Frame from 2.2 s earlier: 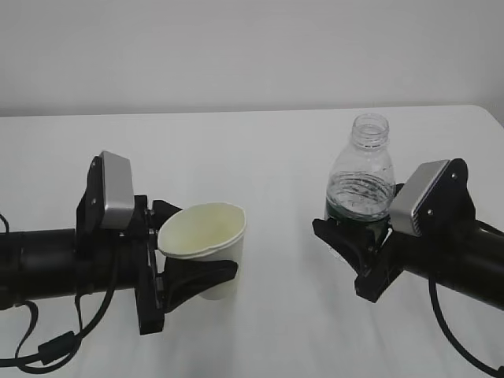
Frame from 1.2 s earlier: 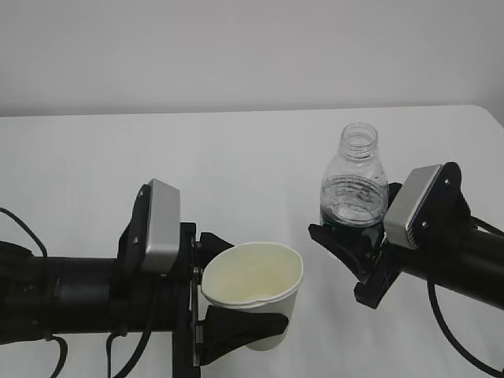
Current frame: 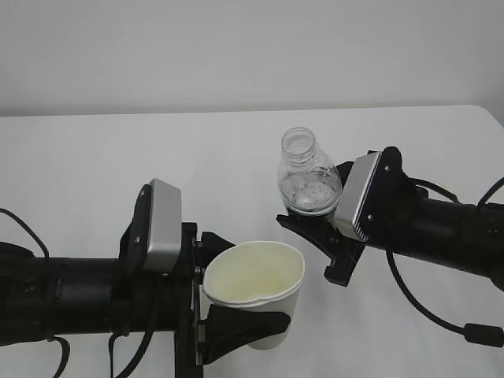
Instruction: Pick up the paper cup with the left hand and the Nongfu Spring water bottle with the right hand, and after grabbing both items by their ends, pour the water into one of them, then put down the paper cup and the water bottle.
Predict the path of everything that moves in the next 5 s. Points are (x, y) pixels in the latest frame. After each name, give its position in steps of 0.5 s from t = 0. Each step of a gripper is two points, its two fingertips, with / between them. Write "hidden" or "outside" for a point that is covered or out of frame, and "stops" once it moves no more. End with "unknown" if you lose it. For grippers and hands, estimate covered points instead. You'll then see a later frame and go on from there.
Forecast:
clear plastic water bottle with green label: (310, 187) (306, 190) (305, 190) (305, 189) (305, 188) (305, 188) (304, 188) (304, 188) (303, 187) (302, 183) (301, 181)
robot's left gripper: (273, 272)/(284, 317) (271, 266)/(283, 311) (270, 268)/(282, 312) (271, 271)/(282, 316) (273, 274)/(282, 320) (273, 277)/(283, 323) (274, 277)/(282, 323) (274, 277)/(282, 322) (274, 277)/(282, 322) (272, 273)/(281, 316) (266, 267)/(277, 308)
robot's right gripper: (282, 216)/(296, 181) (280, 216)/(292, 179) (279, 212)/(289, 173) (281, 204)/(291, 165) (282, 199)/(291, 160) (283, 193)/(292, 154) (284, 190)/(292, 151) (287, 187)/(293, 149) (287, 181)/(292, 143) (286, 171)/(290, 134) (286, 170)/(290, 133)

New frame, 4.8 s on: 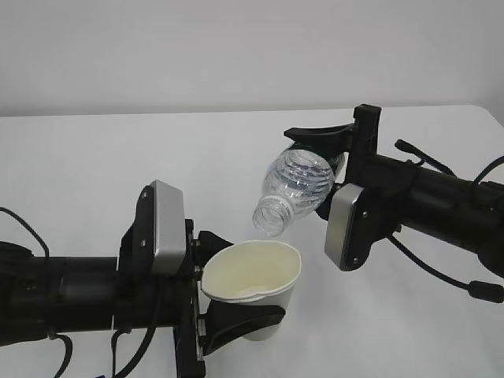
clear plastic water bottle with green label: (301, 181) (301, 180) (301, 180) (301, 175) (301, 170) stops
robot's left gripper: (268, 268)/(279, 309) (265, 267)/(277, 308) (267, 268)/(278, 308) (268, 269)/(279, 310) (268, 269)/(279, 309) (266, 261)/(278, 299) stops
robot's right gripper: (286, 171)/(290, 134) (287, 169)/(291, 133) (288, 167)/(292, 132) (290, 164)/(293, 129) (289, 155)/(292, 120) stops

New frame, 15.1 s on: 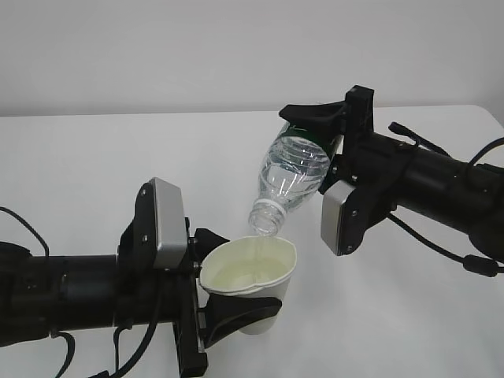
clear plastic water bottle with green label: (297, 166) (297, 166) (297, 166) (297, 166) (297, 166) (297, 166) (297, 166) (297, 165) (297, 159) (298, 153) (300, 146)

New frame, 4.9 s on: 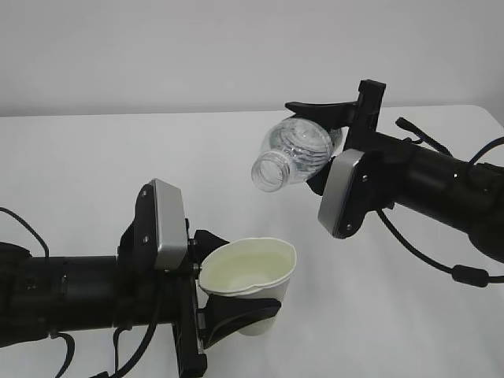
clear plastic water bottle with green label: (299, 148) (302, 139) (308, 129) (314, 119) (321, 108) (334, 92) (353, 87) (375, 88) (397, 89) (419, 105) (426, 123)
robot's right gripper: (282, 146)/(291, 108) (283, 143)/(296, 105) (284, 140)/(300, 103) (285, 137)/(304, 101) (289, 130)/(311, 98) (298, 119)/(324, 92) (315, 105)/(345, 83) (339, 108)/(371, 91) (362, 111)/(396, 96) (384, 128)/(420, 116) (391, 147)/(426, 138)

